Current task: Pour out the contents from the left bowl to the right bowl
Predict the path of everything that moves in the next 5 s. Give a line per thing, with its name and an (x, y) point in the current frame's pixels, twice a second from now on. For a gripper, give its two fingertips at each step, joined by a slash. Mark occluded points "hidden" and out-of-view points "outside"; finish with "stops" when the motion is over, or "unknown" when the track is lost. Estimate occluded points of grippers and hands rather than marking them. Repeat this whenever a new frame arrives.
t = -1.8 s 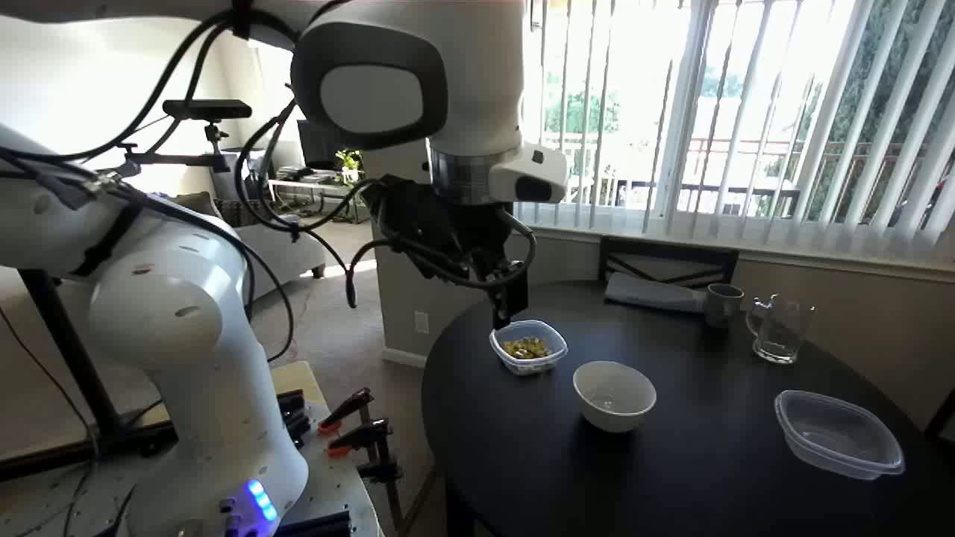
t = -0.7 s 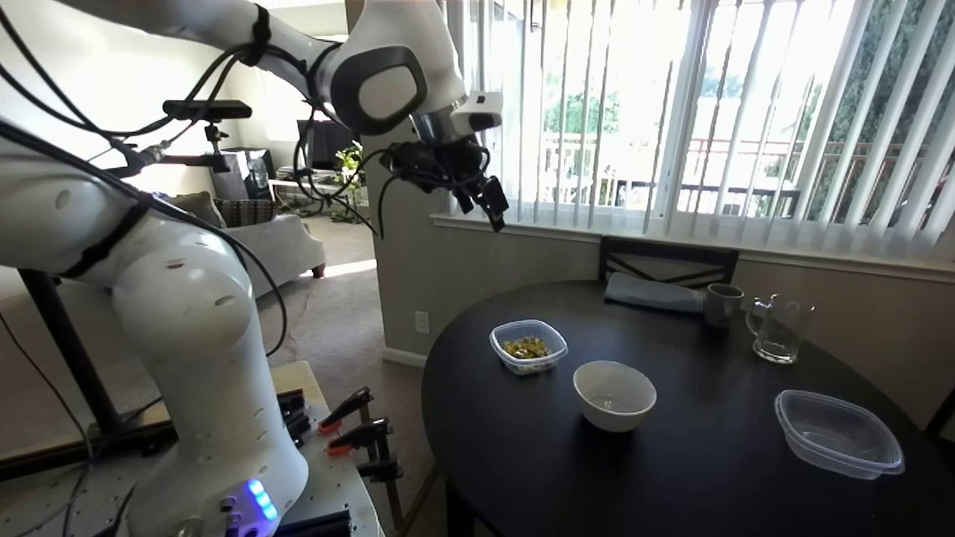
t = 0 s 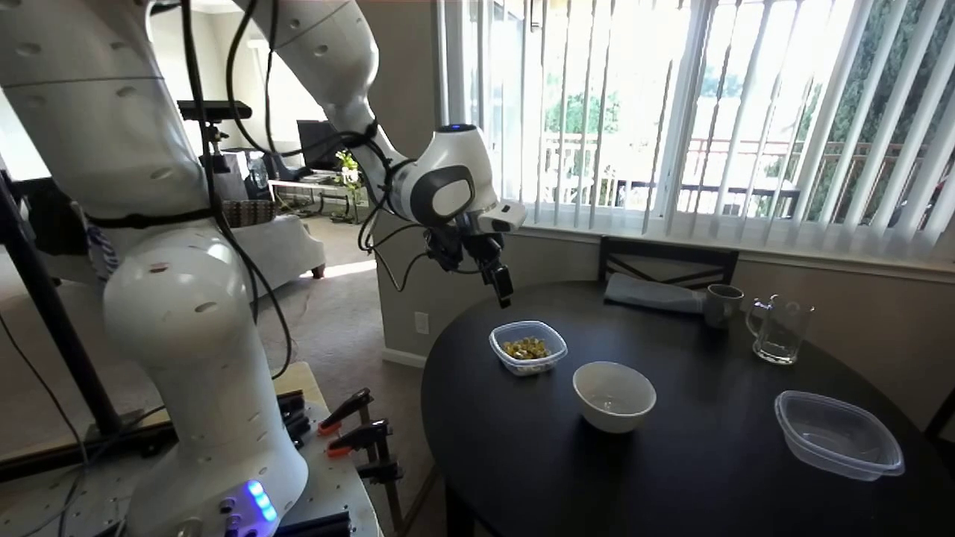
gripper: (504, 305)/(489, 283) (507, 301)/(491, 280) (530, 304)/(515, 283) (557, 334)/(541, 317) (557, 341)/(539, 329) (564, 353)/(545, 338) (562, 362)/(544, 346) (565, 369)/(549, 356) (557, 368)/(551, 363) (549, 357)/(546, 355) (541, 328)/(539, 326)

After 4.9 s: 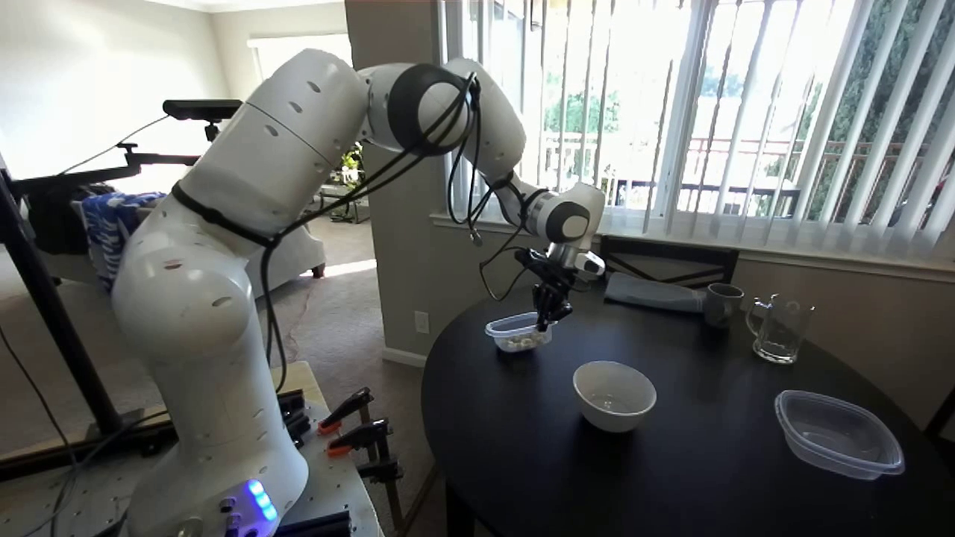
small clear plastic container: (519, 331) (529, 317) (541, 303) (569, 295) (600, 298) (625, 317) (646, 331) (652, 337) stops
pile of yellow snack pieces: (521, 342) (531, 325) (544, 309) (571, 302) (603, 306) (629, 327) (651, 347) (657, 362) (646, 373) (635, 384) (624, 392)
gripper: (541, 331)/(539, 330) (542, 310)/(541, 308) (557, 298)/(555, 296) (580, 286)/(579, 285) (614, 290)/(613, 289) (632, 309)/(631, 307) (650, 317)/(649, 316) (653, 319)/(653, 320) (640, 328)/(640, 328) (643, 325)/(643, 326) (652, 311)/(652, 312)

